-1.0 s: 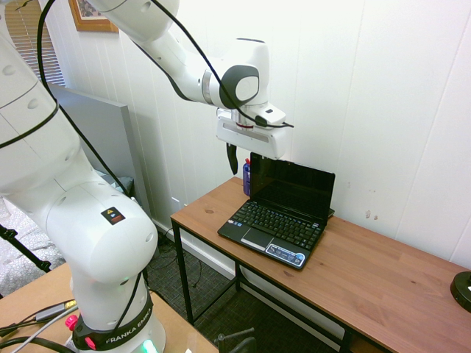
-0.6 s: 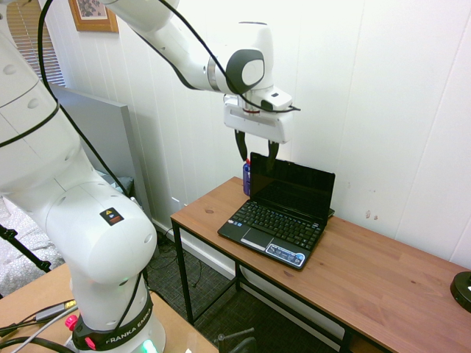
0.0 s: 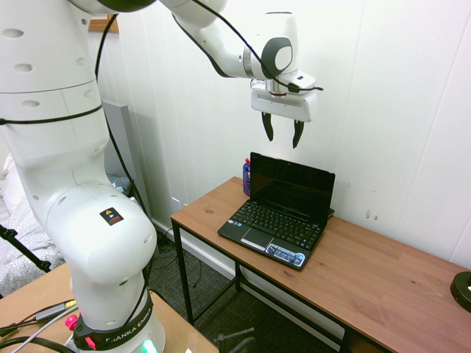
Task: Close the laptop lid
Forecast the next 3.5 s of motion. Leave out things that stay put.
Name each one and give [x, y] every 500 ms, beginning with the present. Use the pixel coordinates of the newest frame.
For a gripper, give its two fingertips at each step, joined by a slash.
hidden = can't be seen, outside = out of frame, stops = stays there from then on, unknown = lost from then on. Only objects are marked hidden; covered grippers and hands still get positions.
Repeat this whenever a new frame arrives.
black laptop: [280, 210] [280, 210] [280, 210] [280, 210] [278, 214] [274, 225] [273, 230] [272, 232]
gripper: [295, 146]/[274, 139] [300, 156]/[285, 151] [299, 165]/[291, 162] [291, 171]/[291, 171] [284, 184]/[284, 184] [277, 196]/[277, 196] [270, 207]/[270, 207] [268, 219]/[268, 219]

